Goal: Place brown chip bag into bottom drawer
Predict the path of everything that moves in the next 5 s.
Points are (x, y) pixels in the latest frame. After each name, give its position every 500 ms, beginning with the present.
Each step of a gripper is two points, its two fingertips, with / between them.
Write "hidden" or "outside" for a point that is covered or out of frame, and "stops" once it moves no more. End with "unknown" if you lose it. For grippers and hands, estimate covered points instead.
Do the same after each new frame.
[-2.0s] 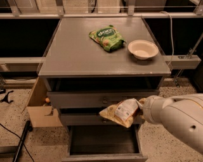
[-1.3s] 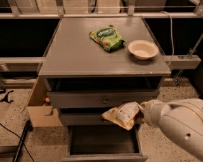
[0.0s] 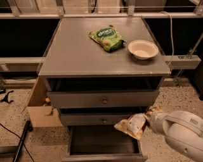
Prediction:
brown chip bag: (136, 124) (131, 130) (124, 138) (121, 141) (121, 142) (117, 142) (115, 142) (113, 142) (111, 142) (110, 140) (109, 139)
robot gripper: (147, 115)/(146, 120) (141, 121)/(141, 126) (134, 130)/(134, 134) (130, 133)/(130, 138) (130, 134)/(129, 138) (126, 134)/(126, 139) (123, 134)/(123, 138) (121, 134)/(121, 138) (119, 134)/(118, 138) (117, 133)/(117, 136) (116, 131)/(115, 135)

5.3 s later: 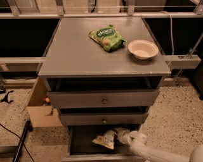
brown chip bag: (108, 138) (108, 137) (108, 137) (107, 136) (106, 134) (106, 134) (107, 134) (108, 135) stops
robot gripper: (115, 130)/(114, 134) (114, 130)/(114, 133) (114, 129)/(114, 133) (114, 128)/(113, 131) (113, 127)/(112, 130) (113, 127)/(113, 131) (114, 128)/(113, 131) (115, 129)/(114, 132) (115, 129)/(115, 133) (116, 128)/(115, 136) (117, 125)/(116, 143)

